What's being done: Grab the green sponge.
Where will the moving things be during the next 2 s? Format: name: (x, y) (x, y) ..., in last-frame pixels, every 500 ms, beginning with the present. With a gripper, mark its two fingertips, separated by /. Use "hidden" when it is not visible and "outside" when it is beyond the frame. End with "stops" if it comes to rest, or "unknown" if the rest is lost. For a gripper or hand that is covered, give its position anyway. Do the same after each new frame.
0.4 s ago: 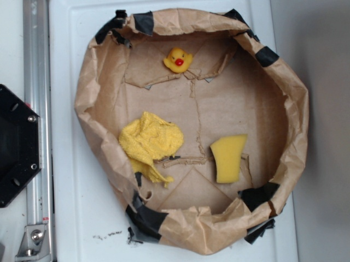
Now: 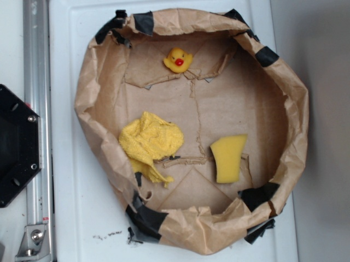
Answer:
yellow sponge: (228, 158) (228, 158) (228, 158) (224, 160) (206, 159)
black robot gripper: outside outside (224, 157)/(244, 140) (249, 176)/(266, 155) (228, 181)/(240, 157)

